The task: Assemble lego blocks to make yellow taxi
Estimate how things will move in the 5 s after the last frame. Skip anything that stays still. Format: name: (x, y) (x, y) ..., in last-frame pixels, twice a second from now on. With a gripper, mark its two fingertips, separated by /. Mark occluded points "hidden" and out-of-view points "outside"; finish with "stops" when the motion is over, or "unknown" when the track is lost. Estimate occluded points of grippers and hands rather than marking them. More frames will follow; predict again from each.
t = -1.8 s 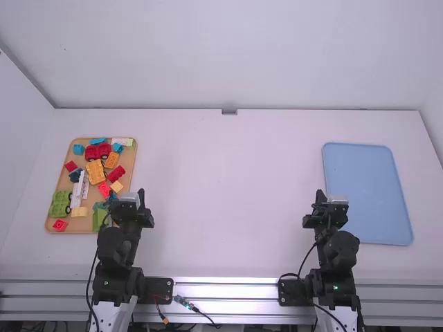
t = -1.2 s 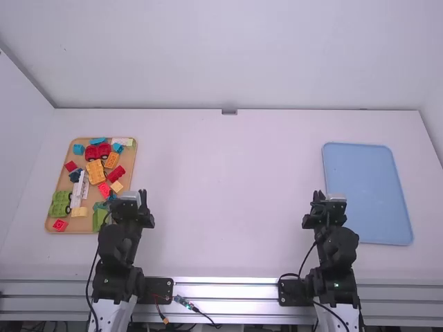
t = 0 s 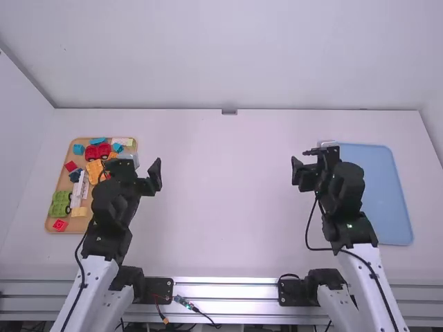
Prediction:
robot's left gripper: (134, 160)/(158, 161) (129, 149)/(159, 148) (124, 142)/(155, 137) (105, 134)/(136, 127) (81, 147)/(109, 136) (72, 162)/(97, 149) (85, 171)/(104, 161) (85, 177)/(105, 168) (84, 178)/(105, 169) (85, 179)/(106, 170) (91, 179)/(107, 172)
robot's right gripper: (293, 159)/(319, 155) (284, 150)/(313, 144) (281, 147)/(311, 141) stops

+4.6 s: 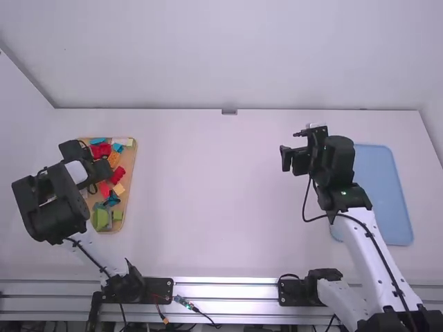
yellow lego car base with wheels: hidden hidden hidden (156, 147) (209, 191) (226, 212) (227, 209) stops
robot's left gripper: (87, 179)/(108, 170) (92, 178)/(107, 172) (90, 175)/(104, 168) (144, 153)/(159, 157) (207, 191)/(211, 206) (219, 204)/(220, 220) (221, 201)/(221, 217) (212, 189)/(215, 215) (130, 147)/(159, 155) (84, 199)/(97, 171) (71, 203)/(82, 174)

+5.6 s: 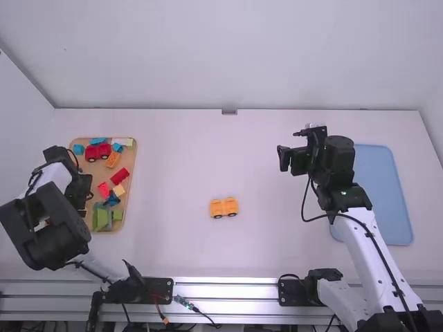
light yellow lego brick: hidden hidden hidden hidden hidden hidden hidden hidden (148, 168) (181, 193) (190, 203)
robot's left gripper: (78, 216)/(84, 191) (76, 219)/(84, 193) (74, 229)/(79, 203) (76, 221)/(83, 198) (79, 223)/(84, 204) (80, 219)/(82, 210) (81, 215)/(83, 208) (79, 194)/(82, 187) (150, 170)/(157, 171) (185, 191)/(188, 197) (190, 203)/(191, 210)

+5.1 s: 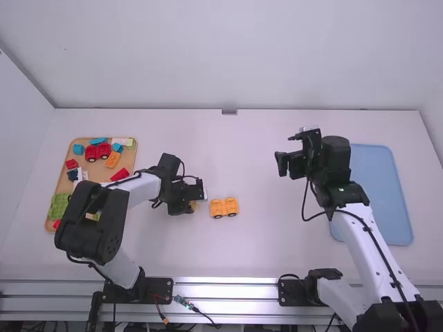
yellow lego car base with wheels: (224, 207) (224, 207) (224, 207) (224, 207) (224, 207) (224, 207) (224, 206) (233, 199) (235, 202) stops
robot's left gripper: (191, 200)/(192, 211) (188, 193)/(191, 217) (191, 187)/(193, 213) (194, 181)/(198, 207) (194, 184)/(199, 209) (194, 185)/(199, 210) (194, 185)/(199, 210) (194, 186)/(198, 212) (192, 192)/(198, 217) stops
robot's right gripper: (275, 153)/(304, 146) (262, 169)/(284, 151) (251, 184)/(263, 159) (243, 212)/(246, 187) (228, 219)/(230, 192) (224, 218)/(227, 193) (224, 211)/(226, 198) (233, 206)/(236, 192) (235, 209)/(238, 195) (235, 215)/(240, 194) (236, 214)/(239, 197)

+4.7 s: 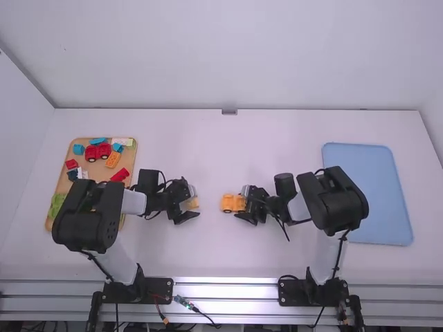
light yellow lego brick: (192, 203) (192, 203) (192, 203) (192, 203) (192, 202) (194, 199) (202, 201) (213, 204) (220, 203) stops
robot's left gripper: (192, 190)/(198, 213) (192, 192)/(197, 210) (192, 193)/(197, 210) (192, 194)/(197, 209) (193, 197)/(196, 206) (194, 196)/(196, 202) (205, 199)/(206, 206) (218, 204)/(218, 211) (228, 202)/(227, 209) stops
robot's right gripper: (235, 214)/(239, 195) (235, 216)/(239, 195) (230, 214)/(234, 192) (232, 212)/(234, 197) (235, 215)/(236, 200) (235, 216)/(235, 201) (230, 217)/(231, 201) stops

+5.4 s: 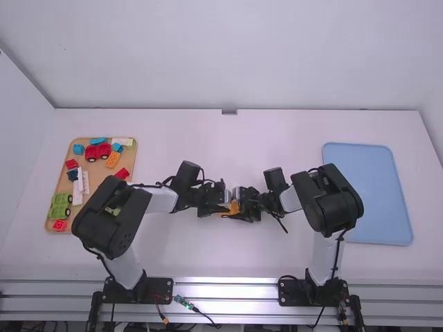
robot's left gripper: (229, 202)/(229, 209) (230, 197)/(229, 215) (229, 195)/(229, 214) (231, 200)/(231, 200) (231, 202)/(231, 202) (230, 202)/(230, 202) (226, 203)/(226, 203) (226, 204)/(226, 204) (228, 205)/(228, 205) (228, 206)/(228, 206) (225, 201)/(225, 201)

